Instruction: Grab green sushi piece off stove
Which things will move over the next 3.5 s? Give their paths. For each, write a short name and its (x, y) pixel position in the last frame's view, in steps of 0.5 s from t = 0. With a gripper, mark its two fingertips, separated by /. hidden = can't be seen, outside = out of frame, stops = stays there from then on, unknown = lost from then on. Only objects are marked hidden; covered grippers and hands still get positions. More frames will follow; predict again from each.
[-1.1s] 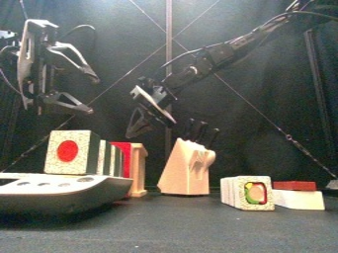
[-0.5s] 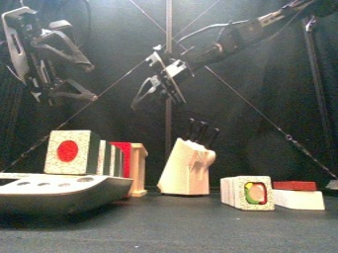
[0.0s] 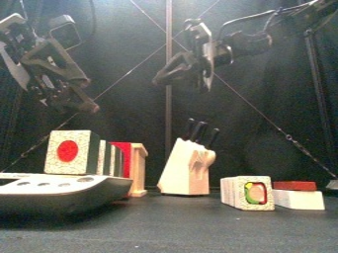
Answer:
left gripper: (90, 82)/(98, 109) (102, 123)/(112, 135) (105, 149)/(118, 152) (104, 158)/(118, 159) (105, 159)/(119, 160) (105, 159)/(119, 160) (110, 160)/(117, 160) (108, 161)/(115, 161)
right gripper: (153, 81)/(155, 83) (194, 45)/(197, 48) (210, 33)/(213, 36) (209, 36)/(212, 39) stops

